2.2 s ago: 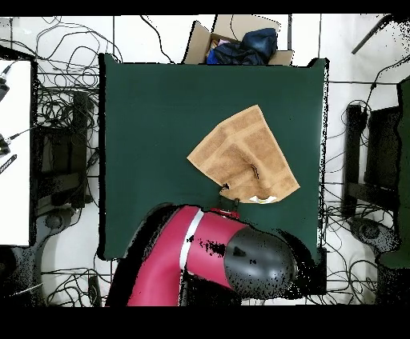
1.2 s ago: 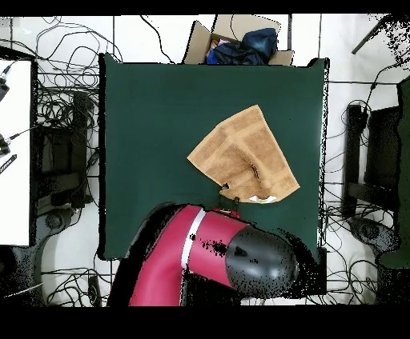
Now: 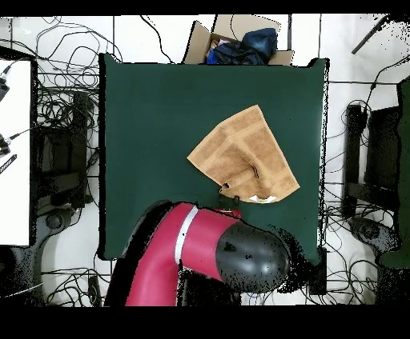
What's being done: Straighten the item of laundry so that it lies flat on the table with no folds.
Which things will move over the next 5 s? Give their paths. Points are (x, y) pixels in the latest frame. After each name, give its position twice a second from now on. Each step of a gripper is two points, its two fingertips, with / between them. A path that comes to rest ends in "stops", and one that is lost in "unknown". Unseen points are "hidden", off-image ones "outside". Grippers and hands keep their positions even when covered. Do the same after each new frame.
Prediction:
gripper: (224, 197)/(234, 197) (225, 196)/(225, 196) (225, 196)/(225, 196) (228, 198)/(228, 198) (237, 207)/(237, 207) (257, 229)/(257, 229) (258, 228)/(258, 228) (245, 216)/(245, 216) (241, 212)/(241, 212) (236, 211)/(236, 211) (234, 207)/(234, 207)

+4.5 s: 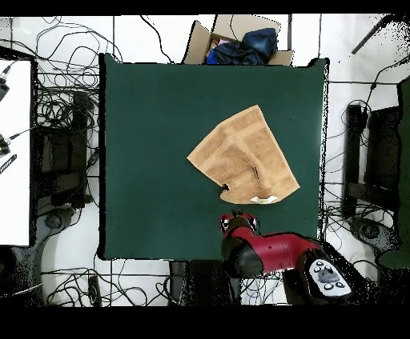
gripper: (236, 210)/(236, 210) (233, 206)/(233, 206) (236, 201)/(236, 201) (244, 195)/(244, 195) (245, 189)/(245, 189) (239, 188)/(239, 188) stops

